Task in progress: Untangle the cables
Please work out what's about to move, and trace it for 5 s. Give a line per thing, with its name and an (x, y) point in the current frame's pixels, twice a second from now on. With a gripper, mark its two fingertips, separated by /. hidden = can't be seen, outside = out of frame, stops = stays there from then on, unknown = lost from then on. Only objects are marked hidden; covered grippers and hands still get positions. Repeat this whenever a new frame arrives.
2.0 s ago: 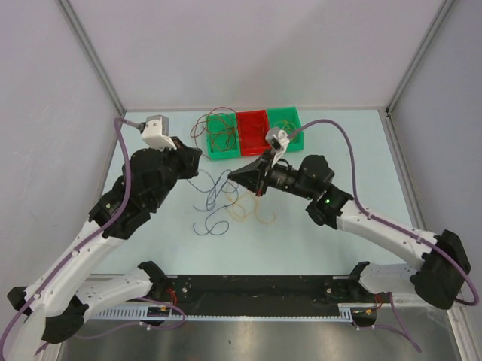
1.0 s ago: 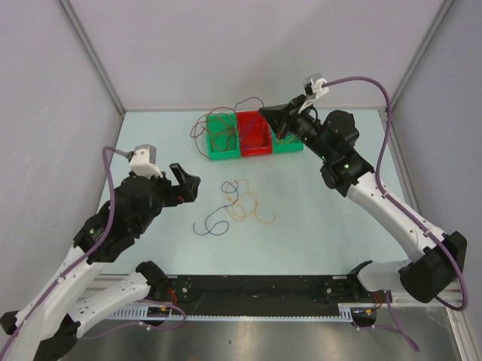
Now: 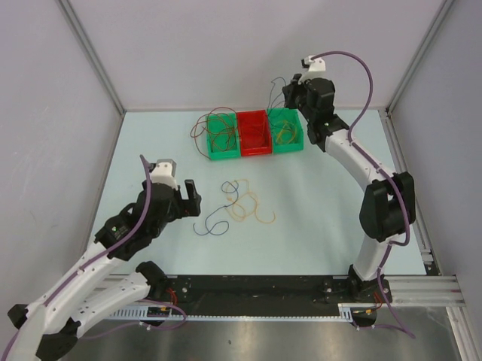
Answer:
dark blue cable: (276, 102) (282, 108) (282, 115) (283, 121) (283, 124) stops
dark blue cable: (219, 210) (219, 210) (219, 210) (219, 210) (219, 210) (219, 210) (219, 210) (219, 210) (219, 210) (225, 211) (229, 189)
robot's left gripper: (172, 197)/(199, 196) (171, 196)/(198, 195) (171, 196)/(198, 195) (171, 196)/(198, 195) (172, 196)/(198, 195) (172, 196)/(198, 196) (190, 203)/(209, 202) (207, 207)/(223, 208) (211, 210)/(221, 211) (215, 210)/(215, 210) (217, 182)/(217, 182)
robot's right gripper: (285, 88)/(285, 88) (287, 98)/(287, 98) (282, 112)/(282, 112) (284, 125)/(284, 125) (280, 126)/(284, 127) (279, 110)/(295, 112) (268, 143)/(284, 143) (270, 166)/(285, 165) (273, 168)/(288, 167) (273, 169)/(288, 168) (253, 166)/(265, 164)

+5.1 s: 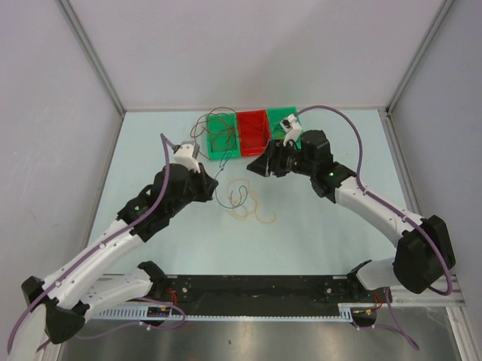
dark blue cable: (230, 187) (229, 199) (229, 199) (229, 199) (229, 201) (228, 196) (253, 167) (266, 141) (281, 117) (276, 117) (279, 128)
robot's left gripper: (217, 182)/(217, 182) (217, 189)/(217, 189) (217, 189)/(217, 189) (217, 188)/(217, 188) (217, 190)/(217, 190) (205, 191)/(228, 192) (178, 199)/(204, 199) stops
robot's right gripper: (247, 167)/(258, 166) (218, 178)/(226, 177) (216, 179)/(220, 179) (216, 178)/(219, 179) (219, 175)/(221, 175) (223, 172)/(223, 172) (255, 137)/(255, 137) (276, 98)/(276, 98) (289, 77)/(289, 77) (287, 92)/(287, 92) (276, 114)/(276, 114)

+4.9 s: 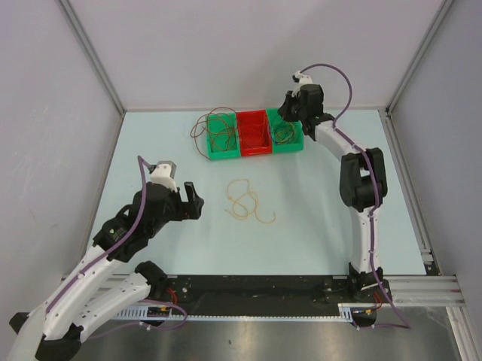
robot's left gripper: (177, 200)/(201, 200) (176, 200)/(201, 200) (176, 200)/(201, 200) (176, 200)/(201, 200) (176, 200)/(200, 200) (176, 200)/(200, 200) (177, 200)/(201, 200) (198, 204)/(219, 203) (202, 200)/(224, 200) (164, 199)/(190, 198) (166, 198)/(191, 198)
robot's right gripper: (280, 112)/(280, 112) (276, 113)/(276, 113) (286, 110)/(286, 110) (274, 121)/(274, 121) (277, 128)/(280, 129) (273, 102)/(284, 102) (274, 107)/(291, 108) (266, 141)/(285, 140) (249, 186)/(265, 181) (249, 197)/(264, 192) (245, 195)/(259, 190)

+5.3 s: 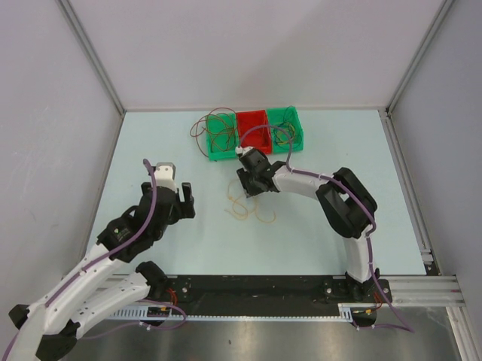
orange cable: (247, 204) (242, 184) (237, 162) (242, 134) (253, 121) (254, 125) stops
robot's left gripper: (167, 198)/(192, 198) (169, 198)/(193, 199) (169, 199)/(193, 199) (169, 199)/(194, 199) (170, 199)/(194, 199) (170, 199)/(194, 200) (171, 199)/(195, 200) (171, 199)/(195, 200) (172, 199)/(195, 200) (174, 198)/(197, 200) (179, 201)/(201, 204)
robot's right gripper: (247, 193)/(256, 189) (246, 188)/(246, 188) (241, 151)/(241, 151) (256, 103)/(256, 103) (265, 90)/(265, 90) (264, 116)/(264, 116) (262, 117)/(262, 117) (255, 112)/(271, 112) (277, 125)/(293, 124) (327, 144)/(350, 149) (340, 167)/(367, 173)

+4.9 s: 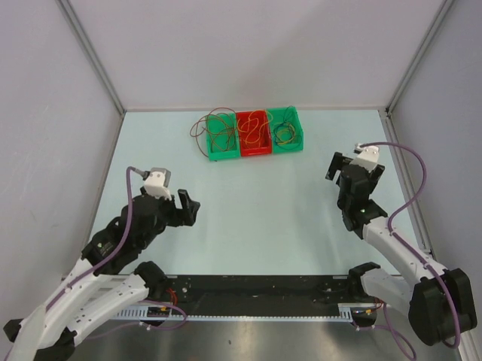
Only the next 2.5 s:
robot's left gripper: (176, 200)/(199, 203) (182, 204)/(204, 207) stops
robot's right gripper: (338, 164)/(365, 172) (347, 191)/(373, 196) (341, 176)/(367, 179) (349, 182)/(375, 185) (343, 180)/(367, 181) (323, 176)/(345, 173)

